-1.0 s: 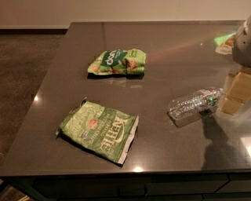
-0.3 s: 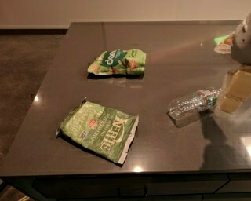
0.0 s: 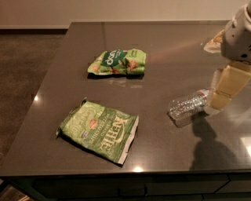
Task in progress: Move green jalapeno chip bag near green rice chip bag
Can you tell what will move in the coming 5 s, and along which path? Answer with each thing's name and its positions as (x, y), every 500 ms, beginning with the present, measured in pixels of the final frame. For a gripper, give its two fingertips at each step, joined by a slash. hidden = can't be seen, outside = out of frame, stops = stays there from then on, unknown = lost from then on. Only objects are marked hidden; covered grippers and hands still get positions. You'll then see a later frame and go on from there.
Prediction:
green Kettle jalapeno chip bag: (99, 131) (99, 131) (99, 131) (99, 131) (99, 131) (99, 131) (99, 131) (99, 131) (99, 130) (98, 129) (101, 122)
robot gripper: (211, 113)/(213, 88) (179, 115)/(181, 91) (149, 123)/(151, 98) (124, 134)/(126, 107) (107, 145)/(108, 117) (102, 150)/(103, 122) (100, 150)/(100, 123) (99, 149)/(99, 123) (100, 142)/(100, 124) (102, 129)/(102, 121) (106, 117)/(106, 113)

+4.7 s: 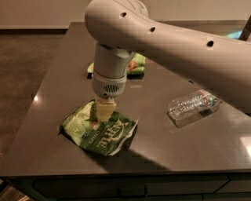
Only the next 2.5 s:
green Kettle jalapeno chip bag: (98, 128) (103, 118) (112, 105) (124, 89) (136, 79) (138, 78)
robot gripper: (102, 125)/(102, 121) (108, 113)/(108, 109) (116, 100)/(116, 96) (128, 87)/(128, 83) (139, 78)/(139, 75) (142, 77)/(142, 74)

